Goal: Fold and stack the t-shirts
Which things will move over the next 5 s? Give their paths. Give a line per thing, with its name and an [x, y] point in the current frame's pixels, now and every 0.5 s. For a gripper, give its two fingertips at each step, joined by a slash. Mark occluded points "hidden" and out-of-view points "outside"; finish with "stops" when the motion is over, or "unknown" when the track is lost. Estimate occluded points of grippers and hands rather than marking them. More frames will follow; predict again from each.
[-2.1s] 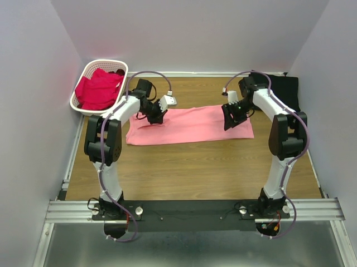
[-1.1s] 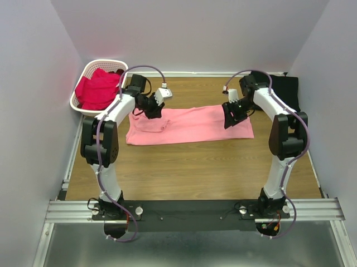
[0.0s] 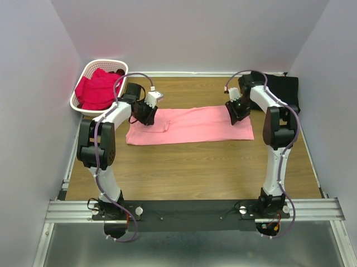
pink t-shirt: [190, 126] [190, 126] [190, 126] [190, 124] [191, 123] [191, 124] [192, 125] [190, 125] [184, 129] [175, 135] [176, 131]
robot's left gripper: [151, 121]/[154, 123] [144, 89]/[149, 92] [139, 108]/[143, 110] [135, 105]/[139, 107] [143, 98]/[148, 101] [146, 127]/[150, 129] [150, 88]/[154, 91] [143, 79]/[158, 87] [146, 83]/[160, 92] [162, 102]/[171, 107] [172, 98]/[179, 102]
robot's right gripper: [232, 125]/[238, 122] [231, 103]/[238, 101] [234, 112]/[239, 110] [237, 114]/[243, 112] [239, 111]/[246, 108] [238, 127]/[243, 124] [217, 154]/[222, 149] [215, 145]/[220, 141] [204, 160]/[208, 156] [182, 164]/[186, 159] [204, 138]/[210, 135]

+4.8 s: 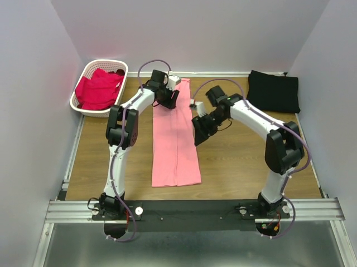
pink t-shirt: [175, 135] [178, 126] stops
robot's left gripper: [167, 103]/[175, 107] [173, 91]/[185, 97] [133, 48]/[151, 64] [144, 141]/[146, 159] [158, 160]/[153, 175] [159, 166]/[154, 175] [160, 164]/[156, 173] [158, 166]/[154, 174] [158, 171]/[157, 172] stops
robot's right gripper: [194, 145]/[200, 141] [206, 132]/[213, 129] [196, 130]/[204, 122] [193, 177]/[195, 166] [196, 180]/[197, 169] [193, 178]/[194, 167] [194, 178]/[194, 167] [194, 178]/[194, 166] [194, 178]/[194, 165] [191, 177]/[192, 165] [192, 171]/[192, 171]

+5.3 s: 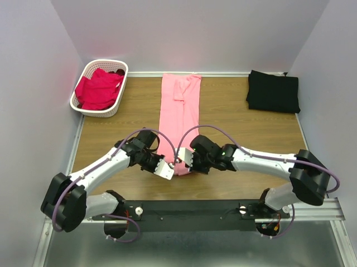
pink t-shirt: [179, 124] [180, 117] [179, 111] [179, 107] stops
robot's left gripper: [160, 168]/[160, 168] [161, 139]/[161, 139] [162, 121]/[162, 121] [162, 109]/[162, 109] [162, 105]/[162, 105] [162, 104]/[162, 104] [159, 97]/[161, 106] [154, 110]/[158, 118] [157, 127]/[162, 130] [158, 131]/[159, 132] [158, 136]/[158, 136]
robot's right gripper: [194, 169]/[194, 169] [194, 144]/[194, 144] [196, 126]/[196, 126] [195, 114]/[195, 114] [194, 109]/[194, 109] [193, 106]/[193, 106] [193, 106]/[196, 95] [195, 106]/[202, 99] [194, 131]/[202, 129] [196, 135]/[198, 135] [201, 139]/[201, 139]

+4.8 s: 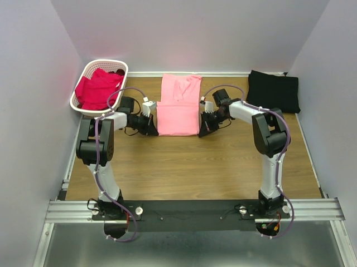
pink t-shirt: [179, 105] [178, 109] [177, 111] [177, 111] [179, 113] [182, 118] [185, 122] stops
robot's left gripper: [159, 134]/[159, 134] [158, 141]/[158, 141] [158, 141]/[158, 141] [158, 142]/[158, 142] [159, 144]/[159, 144] [162, 151]/[162, 151] [159, 137]/[163, 142] [180, 151]/[181, 157] [180, 153]/[180, 156] [176, 154]/[174, 158] [161, 103]/[167, 119]
robot's right gripper: [199, 136]/[199, 136] [204, 142]/[205, 142] [198, 136]/[201, 136] [196, 139]/[199, 140] [200, 141]/[200, 141] [209, 153]/[209, 153] [208, 144]/[217, 142] [186, 147]/[193, 150] [188, 153]/[194, 157] [196, 153]/[201, 156] [199, 132]/[207, 126]

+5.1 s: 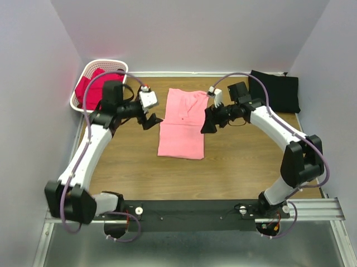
pink t-shirt: [184, 125] [184, 125] [184, 125] [184, 125] [188, 125] [191, 132] [192, 146] [191, 147] [189, 155] [188, 159] [188, 159]
robot's left gripper: [158, 102]/[164, 119] [162, 147]/[160, 157] [168, 150]/[165, 160] [165, 154]/[165, 154] [171, 133]/[171, 133] [177, 157]/[177, 157] [174, 134]/[174, 134] [171, 131]/[171, 131] [169, 145]/[169, 145] [173, 132]/[173, 138] [187, 137]/[186, 145]
robot's right gripper: [201, 132]/[208, 125] [195, 156]/[198, 149] [197, 161]/[200, 154] [198, 156]/[198, 156] [202, 136]/[202, 136] [212, 149]/[212, 149] [215, 136]/[215, 136] [209, 130]/[209, 130] [209, 144]/[209, 144] [209, 126]/[211, 125] [202, 127]/[203, 127]

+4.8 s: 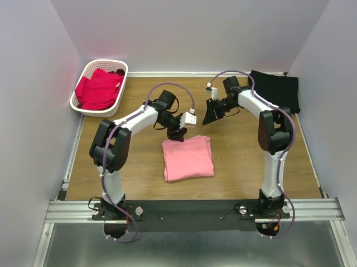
pink t-shirt: [188, 159] [188, 159] [188, 159] [189, 159] [190, 157] [191, 153] [194, 145] [194, 142] stops
robot's left gripper: [185, 133]/[184, 141] [192, 142]/[192, 147] [195, 146]/[195, 146] [197, 143]/[197, 143] [201, 139]/[201, 139] [199, 139]/[199, 139] [194, 133]/[193, 140] [180, 112]/[181, 120] [182, 117]/[184, 122] [183, 120]/[185, 124] [180, 121]/[180, 121]
robot's right gripper: [203, 124]/[204, 124] [201, 130]/[202, 130] [197, 134]/[198, 134] [191, 142]/[192, 142] [192, 144]/[192, 144] [192, 142]/[193, 142] [193, 131]/[199, 129] [199, 114]/[208, 109] [211, 119]/[218, 117] [211, 124]/[216, 122] [213, 123]/[213, 123]

